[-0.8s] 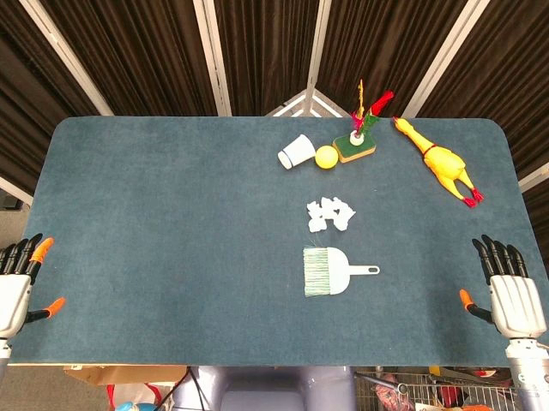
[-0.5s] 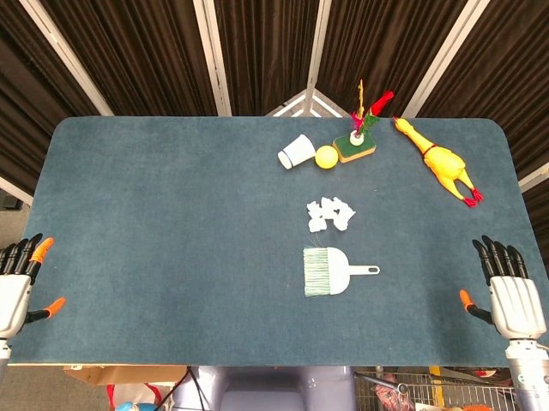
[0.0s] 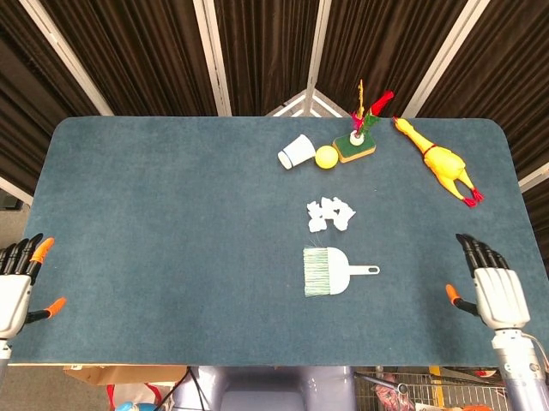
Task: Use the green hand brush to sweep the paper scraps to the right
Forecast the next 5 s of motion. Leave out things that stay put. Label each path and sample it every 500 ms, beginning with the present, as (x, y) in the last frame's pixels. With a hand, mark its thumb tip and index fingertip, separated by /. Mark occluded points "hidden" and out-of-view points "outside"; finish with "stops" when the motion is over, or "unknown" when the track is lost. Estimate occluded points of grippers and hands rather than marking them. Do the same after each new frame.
green hand brush: (335, 271) (335, 271) (335, 271) (335, 271) (335, 271) (335, 271) (333, 267) (324, 250) (318, 231) (336, 216) (374, 202)
right robot hand: (448, 285)/(457, 235) (402, 278)/(403, 249) (373, 277)/(370, 256) (365, 276)/(363, 260) (366, 276)/(365, 262) (366, 276)/(366, 265) (366, 271)/(366, 260) (358, 251)/(358, 240) (350, 232)/(348, 219) (365, 217)/(363, 203) (401, 205)/(400, 190)

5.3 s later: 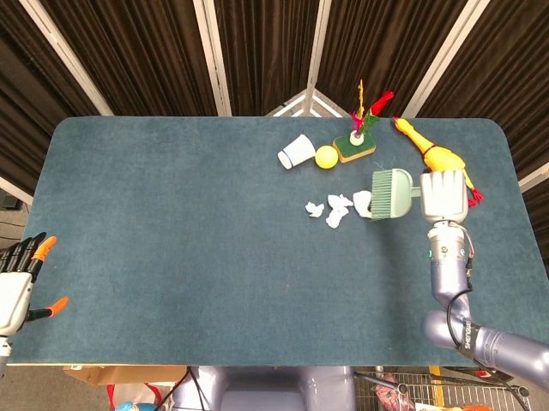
green hand brush: (400, 193) (348, 199) (333, 207) (375, 202) (395, 196) (367, 202) (362, 204) (380, 198) (417, 195) (408, 207) (356, 242)
white crumpled paper scraps: (341, 209) (341, 209) hidden (362, 204) (361, 205) (360, 206) (366, 205) (375, 204) (391, 205) stops
right robot hand: (425, 197)/(425, 182) (374, 202)/(372, 183) (355, 207)/(353, 189) (393, 203)/(392, 185) (412, 199)/(412, 180) (384, 203)/(383, 184) (378, 203)/(377, 185) (395, 198)/(395, 181) (432, 196)/(433, 178) (436, 212)/(435, 193) (391, 247)/(391, 230)

